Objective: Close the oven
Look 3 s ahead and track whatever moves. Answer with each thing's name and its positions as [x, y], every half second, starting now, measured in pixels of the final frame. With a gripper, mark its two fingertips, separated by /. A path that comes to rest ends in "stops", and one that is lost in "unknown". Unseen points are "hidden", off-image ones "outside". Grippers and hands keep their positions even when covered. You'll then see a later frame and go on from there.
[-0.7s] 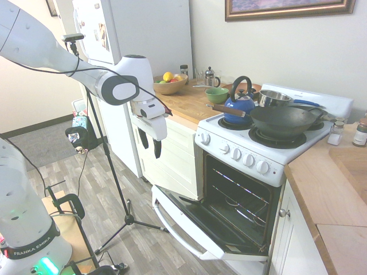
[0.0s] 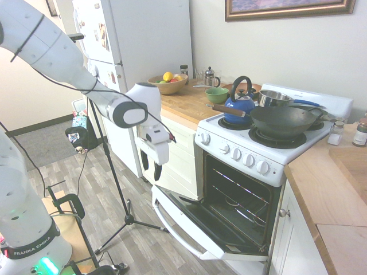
white oven door: [209, 226] [209, 226] [209, 226] [209, 226] [216, 217] [227, 209] [232, 206]
gripper: [157, 180]/[148, 170] [158, 215]/[148, 203] [158, 222]/[149, 210] [171, 221]/[161, 210] [185, 203]/[175, 193] [198, 184]/[188, 176] [210, 175]/[198, 168]

